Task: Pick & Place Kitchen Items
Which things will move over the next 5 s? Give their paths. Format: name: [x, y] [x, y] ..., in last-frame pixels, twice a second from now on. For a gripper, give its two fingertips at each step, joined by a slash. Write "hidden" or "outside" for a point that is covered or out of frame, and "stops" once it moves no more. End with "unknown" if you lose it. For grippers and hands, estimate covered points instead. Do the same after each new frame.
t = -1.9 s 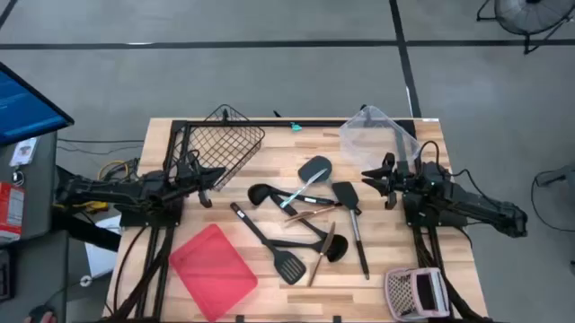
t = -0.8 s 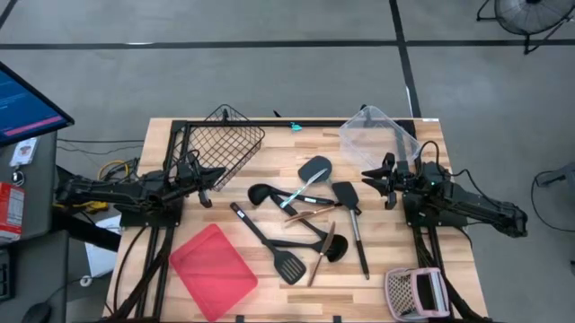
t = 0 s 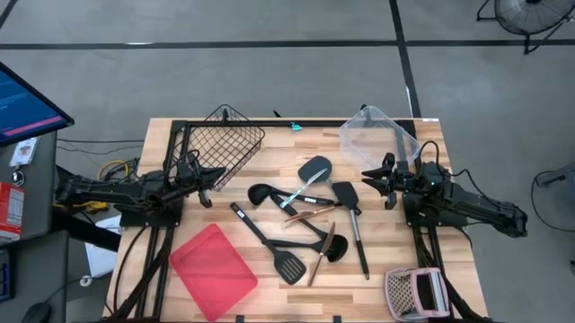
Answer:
robot's right gripper: [362, 179]/[362, 173] [362, 179]/[362, 173] [362, 179]/[362, 173] [362, 179]/[362, 173] [367, 172]/[366, 168] [369, 171]/[366, 168] [378, 169]/[374, 165] [377, 163]/[376, 158] [379, 225]/[382, 223] [385, 235]/[391, 231] [362, 235]/[375, 227]

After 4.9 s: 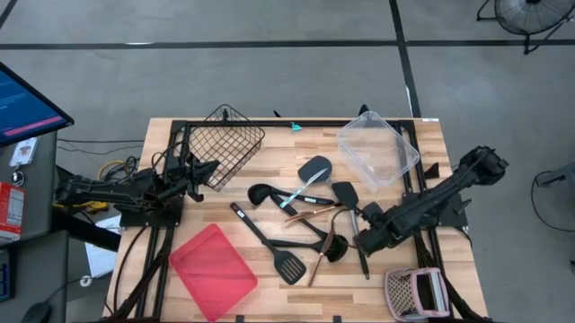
black spatula with steel shaft: [352, 223] [353, 223] [357, 222] [348, 216] [344, 207] [356, 180] [369, 154] [373, 145] [380, 137] [393, 151] [385, 155]
robot's right gripper: [367, 236]/[380, 228] [350, 231]/[362, 222] [357, 230]/[363, 226] [357, 226]/[360, 225] [341, 209]/[344, 207] [360, 153]/[363, 151] [381, 151]/[384, 148] [378, 154]/[381, 152] [383, 155]/[386, 154] [393, 167]/[396, 166] [384, 168]/[388, 166]

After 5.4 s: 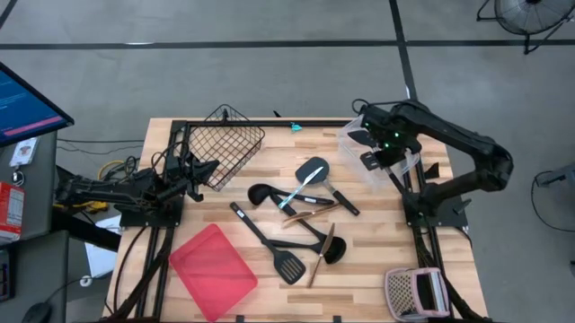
clear plastic container: [378, 151] [380, 151] [380, 151] [380, 150] [380, 150] [378, 143] stops
robot's right gripper: [382, 168]/[385, 167] [381, 165]/[391, 161] [375, 156]/[387, 150] [376, 186]/[385, 179] [384, 217]/[392, 211] [387, 199]/[392, 195] [388, 187]/[393, 184] [375, 205]/[383, 199] [335, 222]/[346, 212] [321, 196]/[330, 186] [321, 188]/[330, 178]

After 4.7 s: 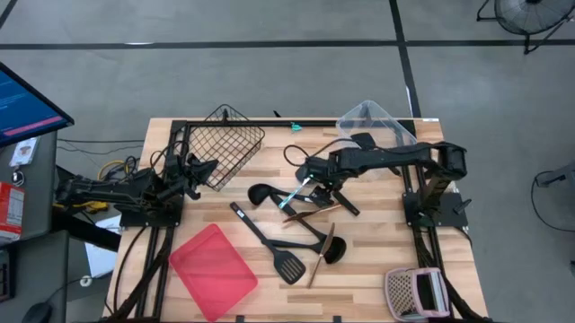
wide dark round turner: [324, 183] [324, 183] [325, 181] [319, 177] [316, 179] [311, 173] [305, 164] [299, 155] [300, 160] [355, 187] [375, 123]
knife with light blue handle: [301, 188] [300, 188] [299, 185] [293, 183] [288, 184] [286, 184] [284, 183] stops
robot's right gripper: [321, 193]/[330, 183] [321, 187]/[329, 177] [322, 182]/[325, 179] [316, 177]/[318, 175] [314, 176]/[316, 174] [319, 165]/[321, 162] [324, 153]/[326, 151] [307, 153]/[309, 150] [290, 165]/[291, 161] [341, 205]/[337, 198] [354, 158]/[352, 150]

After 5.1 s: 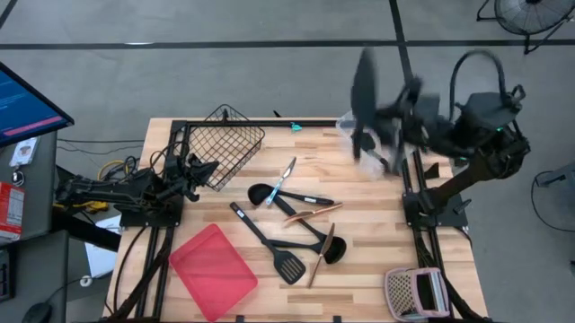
wide dark round turner: [376, 106] [402, 85] [395, 89] [392, 109] [395, 127] [393, 137] [393, 139] [394, 144] stops
robot's left gripper: [218, 163]/[218, 163] [218, 163]/[218, 163] [218, 163]/[218, 163] [218, 163]/[218, 163] [218, 163]/[218, 163] [218, 163]/[218, 163] [218, 163]/[218, 163] [217, 163]/[217, 163] [217, 163]/[217, 163] [222, 169]/[218, 177] [268, 175]/[272, 187]
robot's right gripper: [355, 116]/[356, 110] [389, 82]/[394, 80] [385, 86]/[389, 84] [383, 115]/[386, 112] [390, 132]/[392, 129] [393, 140]/[396, 137] [390, 144]/[394, 141] [385, 144]/[395, 134] [364, 132]/[374, 123] [345, 152]/[352, 142] [346, 152]/[352, 143]

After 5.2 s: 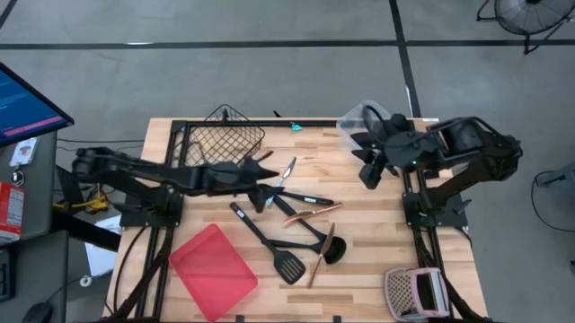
knife with light blue handle: [281, 181] [281, 181] [281, 181] [281, 181] [281, 181] [282, 181] [283, 180] [282, 175] [279, 165] [276, 154] [274, 148]
robot's left gripper: [279, 174]/[285, 187] [275, 182]/[283, 194] [273, 184]/[281, 195] [272, 184]/[281, 196] [271, 185]/[280, 197] [270, 188]/[279, 199] [270, 192]/[278, 201] [274, 197]/[274, 198] [277, 193]/[277, 195] [264, 176]/[265, 177] [230, 164]/[230, 165]
robot's right gripper: [352, 151]/[358, 142] [353, 155]/[358, 147] [353, 155]/[358, 147] [353, 157]/[358, 149] [353, 162]/[357, 154] [353, 163]/[357, 154] [353, 167]/[358, 158] [354, 172]/[358, 163] stops

